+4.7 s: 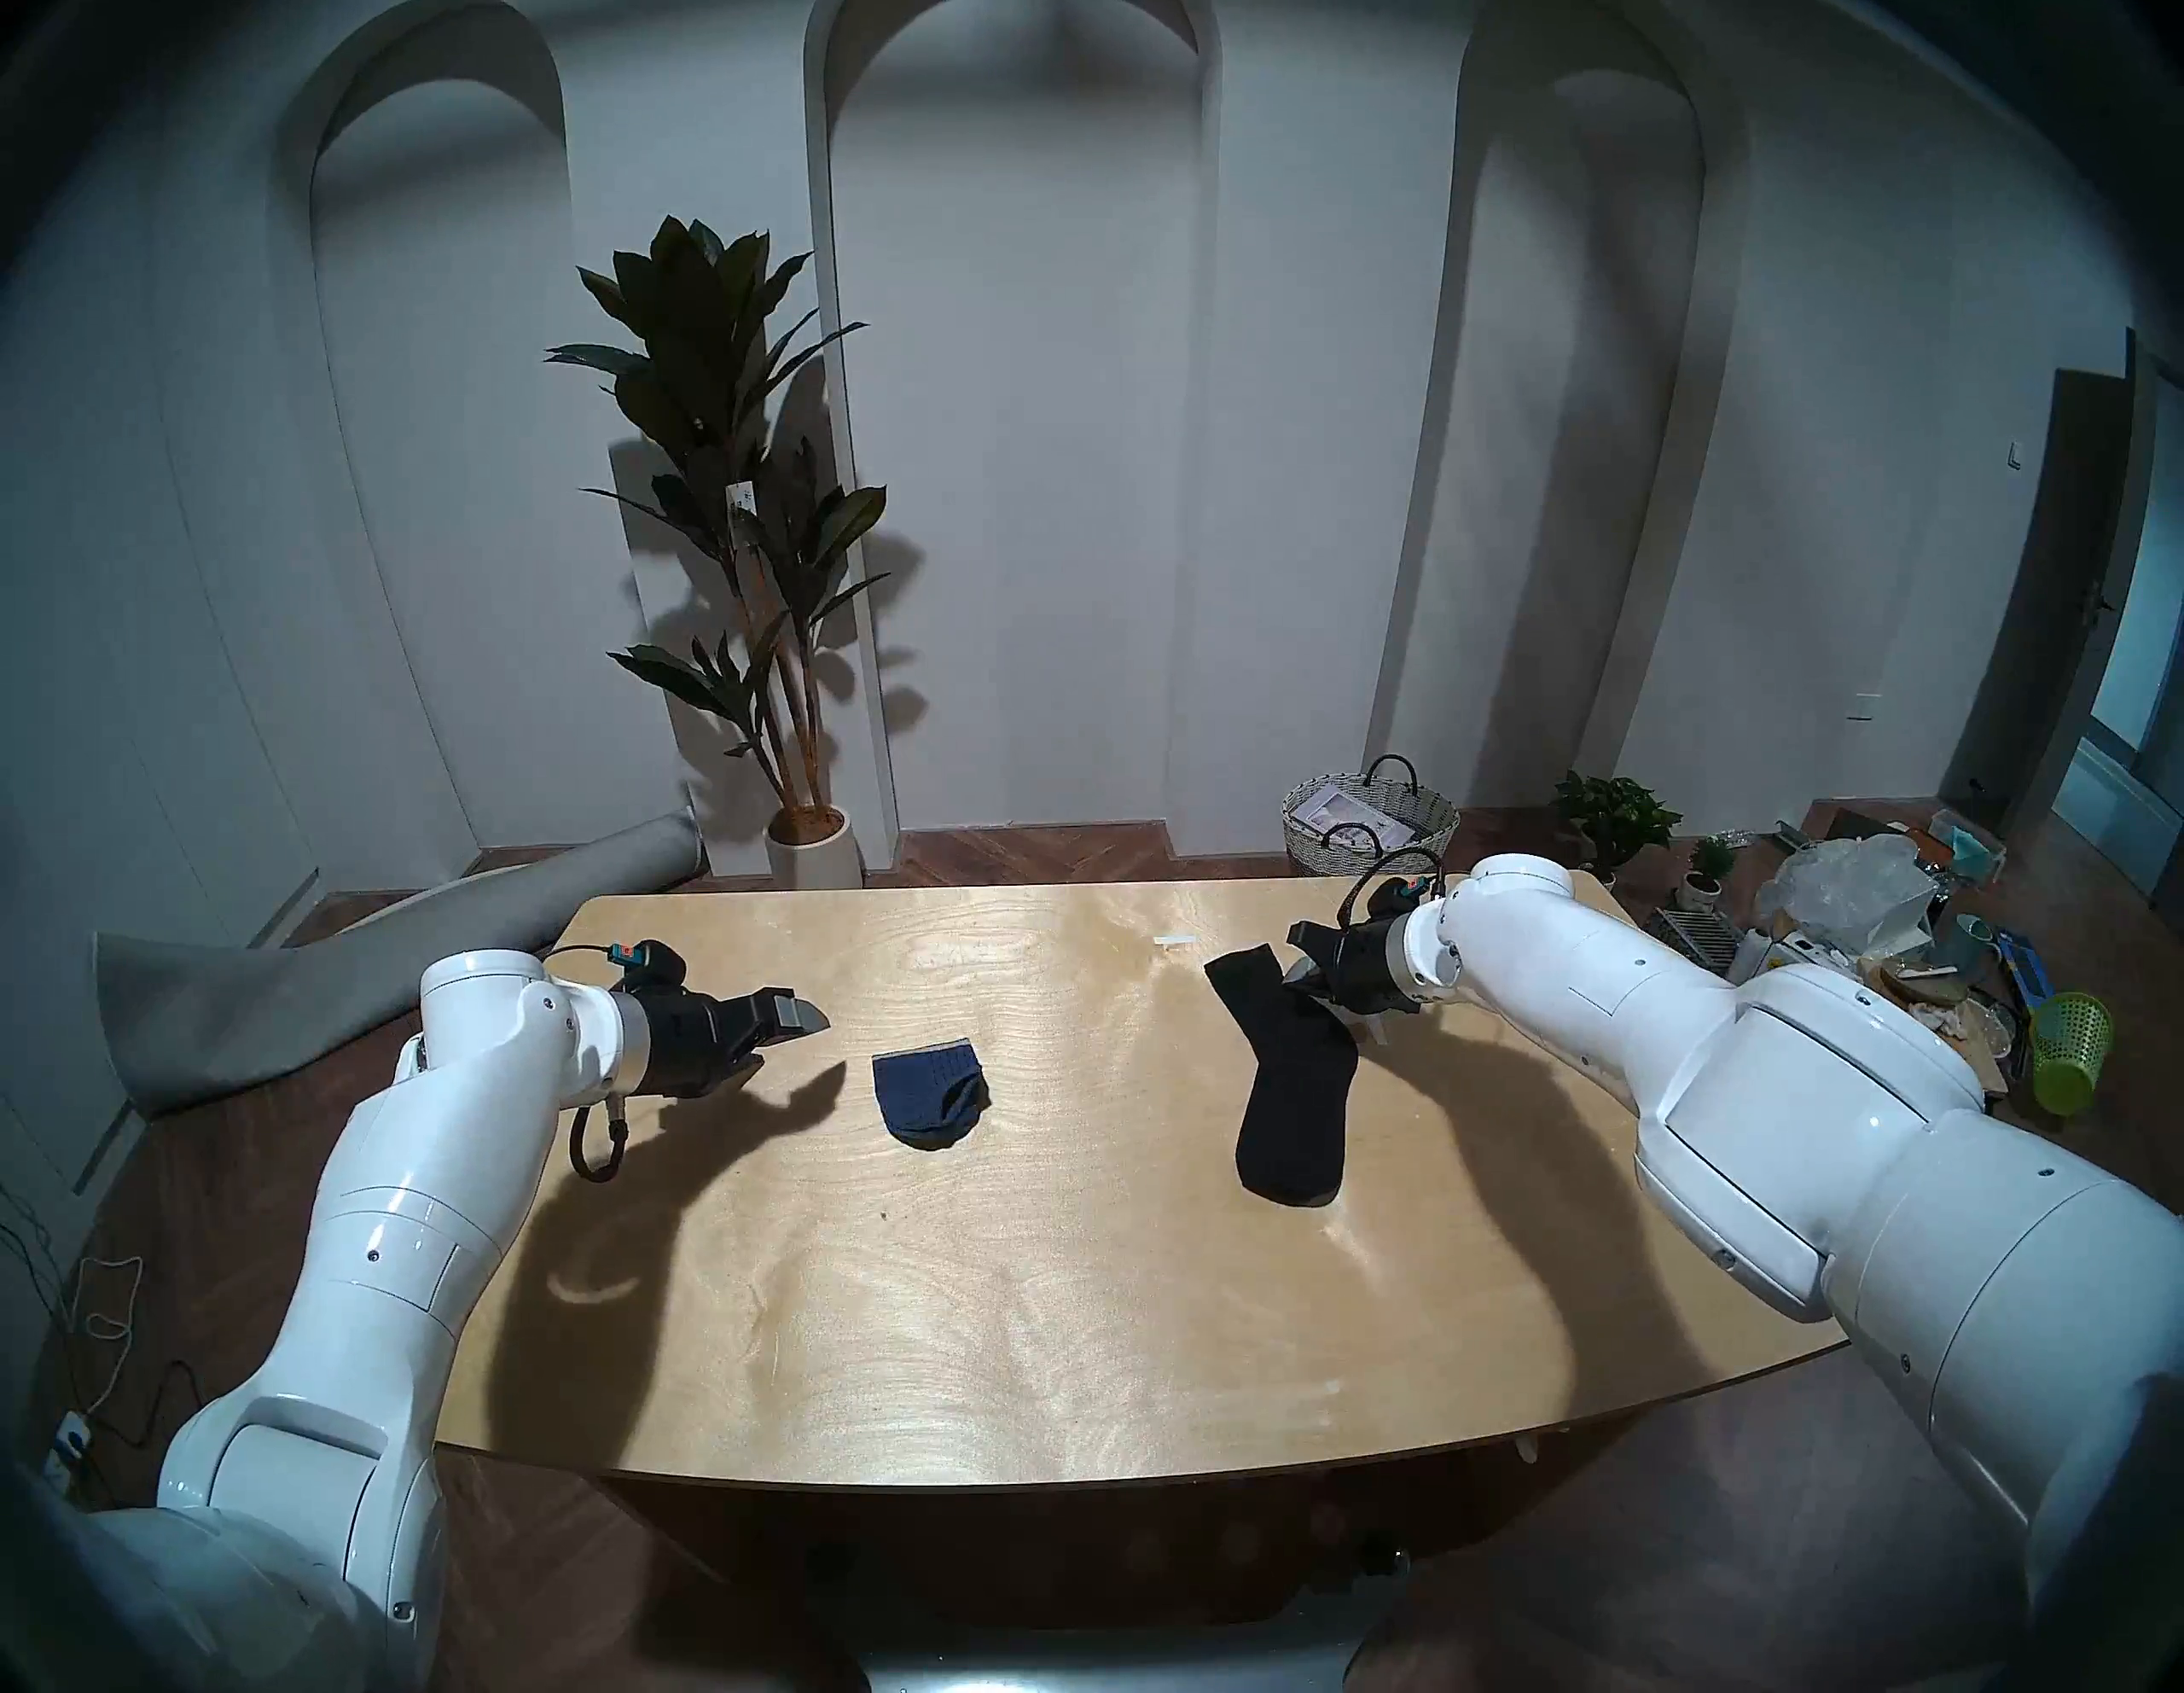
black sock: [1290, 1075] [1297, 1062] [1300, 1062] [1304, 1062] [1313, 1061] [1334, 1072] [1342, 1094] [1338, 1114] stops
robot's left gripper: [764, 1062]/[825, 1029] [763, 1071]/[823, 1034] [764, 1080]/[823, 1041] [763, 1091]/[822, 1049] [765, 1099]/[826, 1054] [763, 1106]/[822, 1056] [764, 1110]/[822, 1055] [768, 1116]/[825, 1057] stops
robot's right gripper: [1285, 983]/[1283, 982] [1283, 961]/[1281, 960] [1272, 938]/[1270, 937] [1270, 956]/[1268, 956] [1282, 940]/[1281, 941] [1313, 974]/[1313, 975] [1342, 1022]/[1341, 1023] [1337, 1064]/[1337, 1066] [1332, 1102]/[1332, 1103] [1356, 1113]/[1356, 1116] [1369, 1113]/[1370, 1159]

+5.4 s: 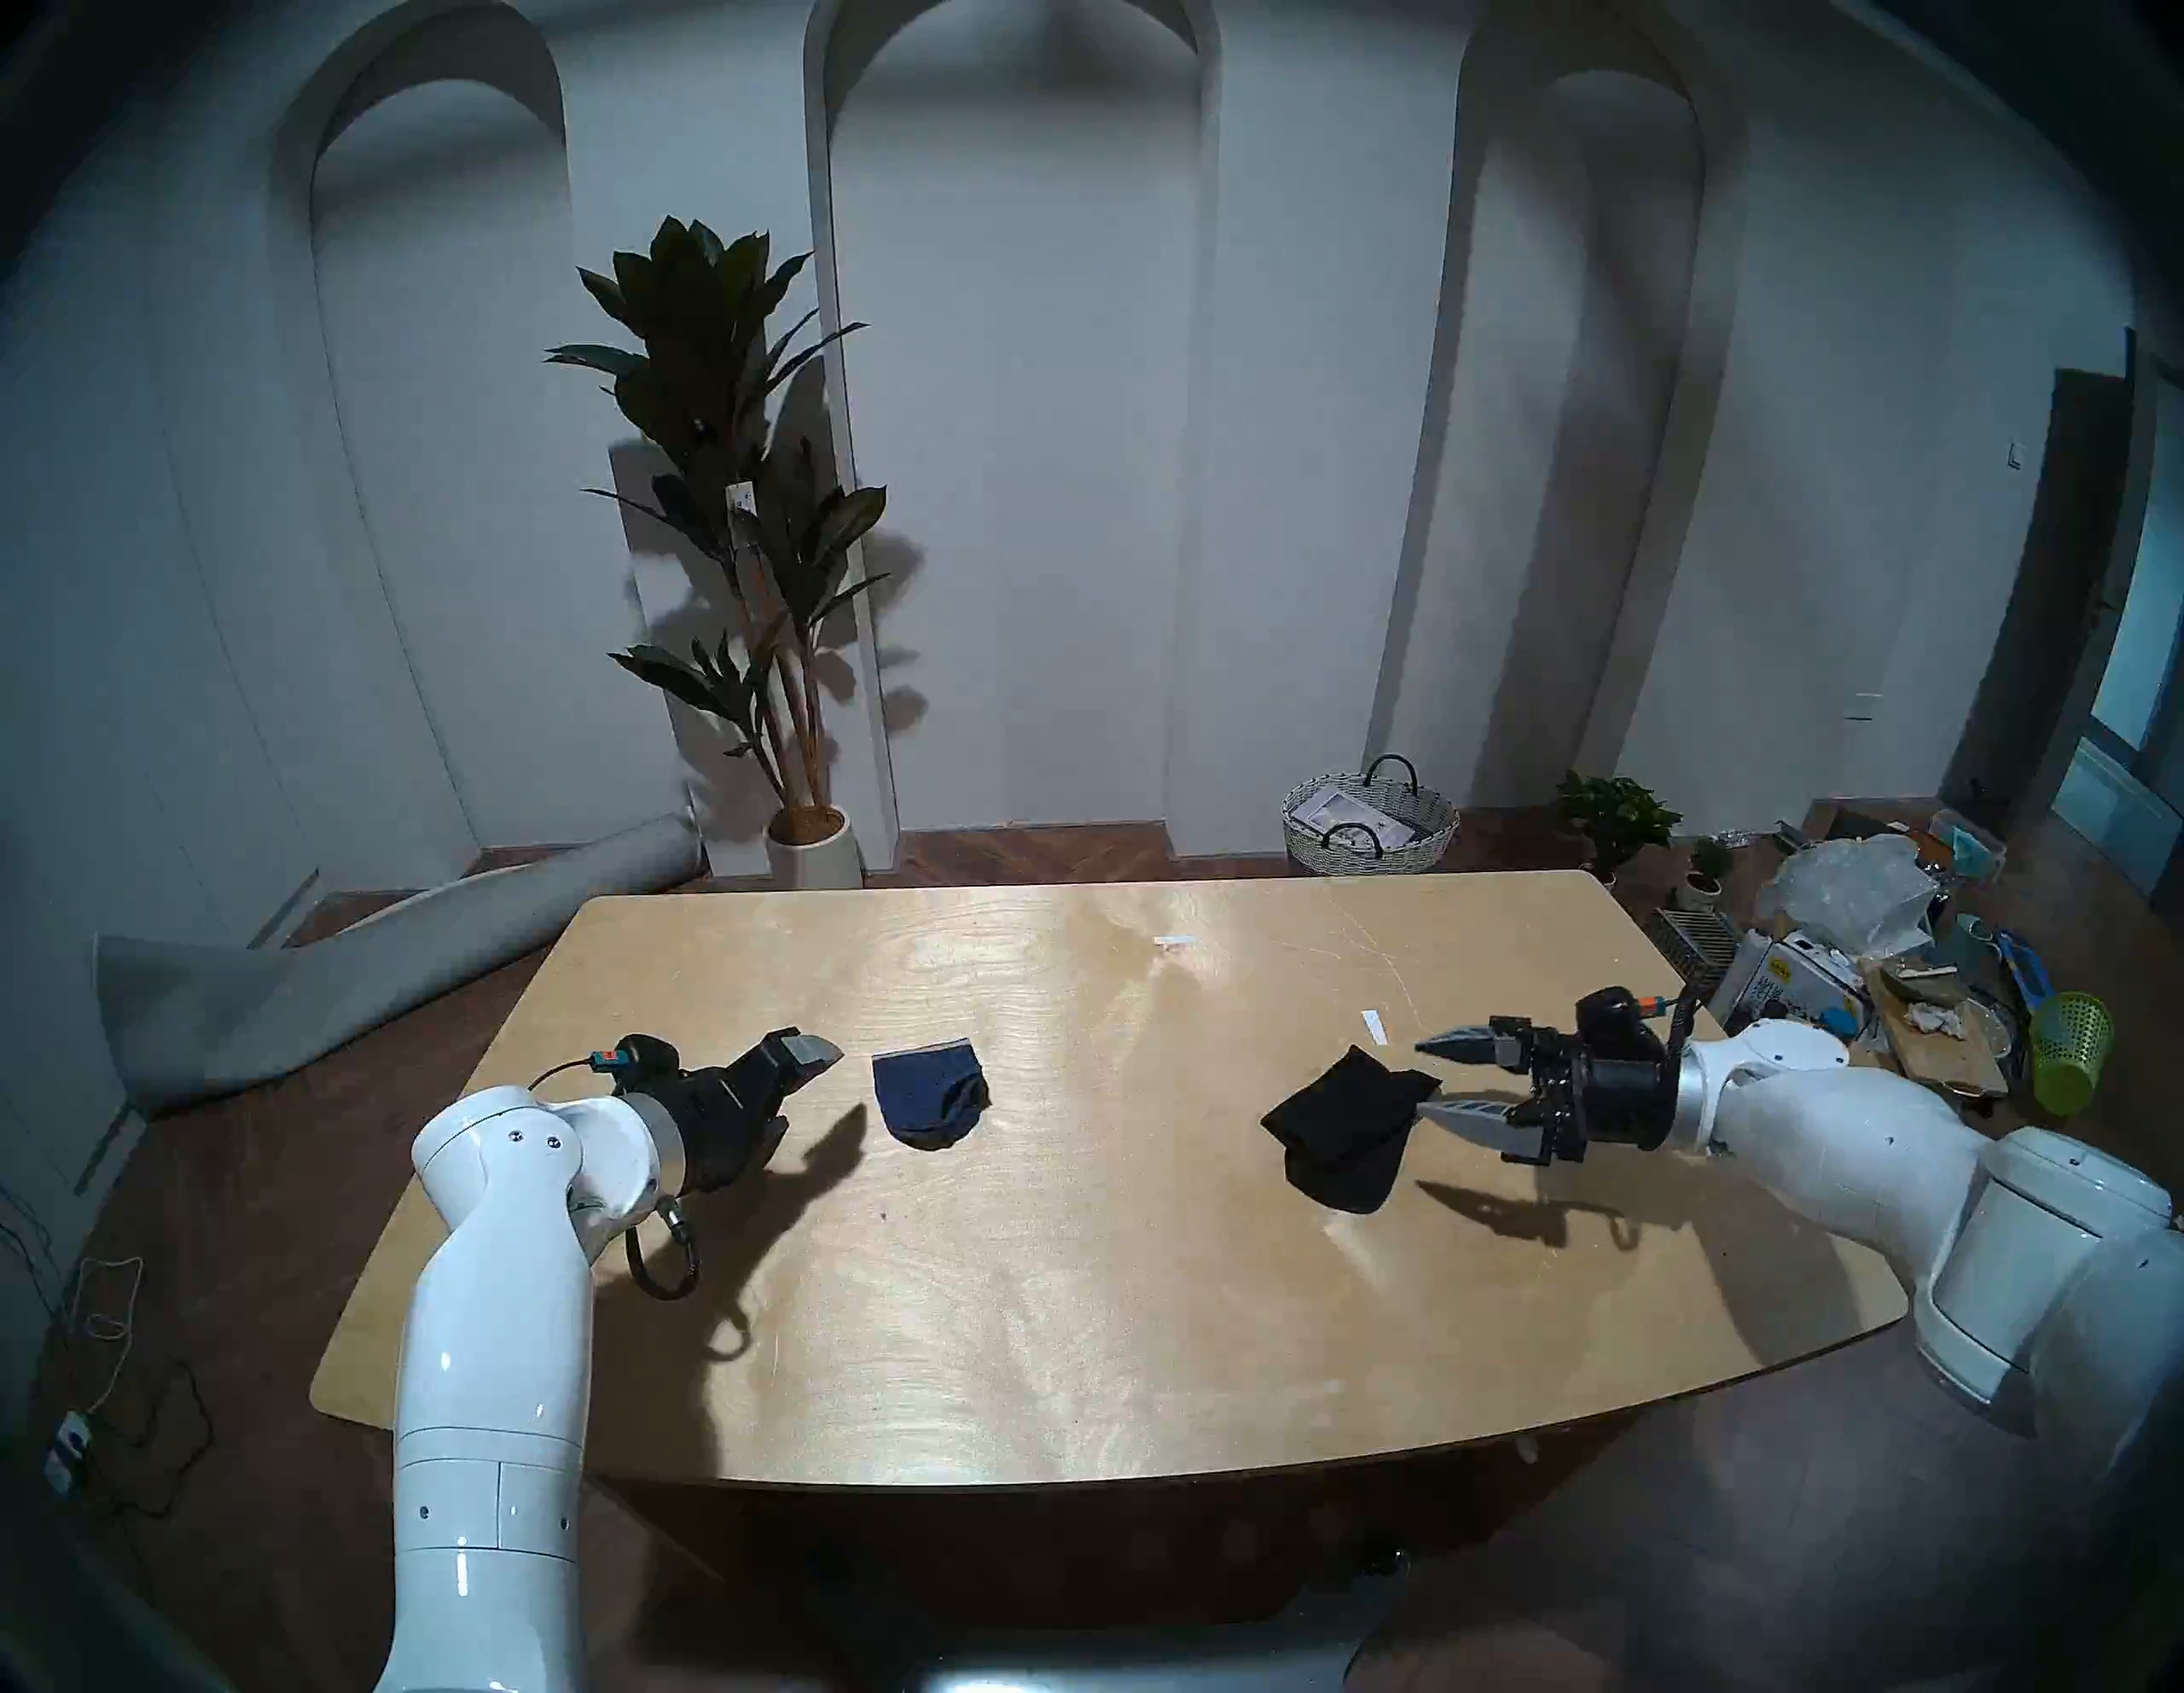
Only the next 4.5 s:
robot's left gripper: [789, 1120]/[840, 1058] [769, 1037]/[818, 977] [756, 986]/[809, 928] [726, 951]/[783, 895] [703, 930]/[769, 880] [677, 925]/[746, 878] [691, 929]/[758, 884] stops
robot's right gripper: [1416, 1052]/[1419, 1108] [1597, 924]/[1589, 964] [1556, 918]/[1553, 937] [1472, 932]/[1476, 936] [1446, 854]/[1449, 849] [1477, 774]/[1474, 764] [1469, 764]/[1455, 746] [1437, 735]/[1411, 718] [1429, 769]/[1391, 754] [1426, 837]/[1380, 822]

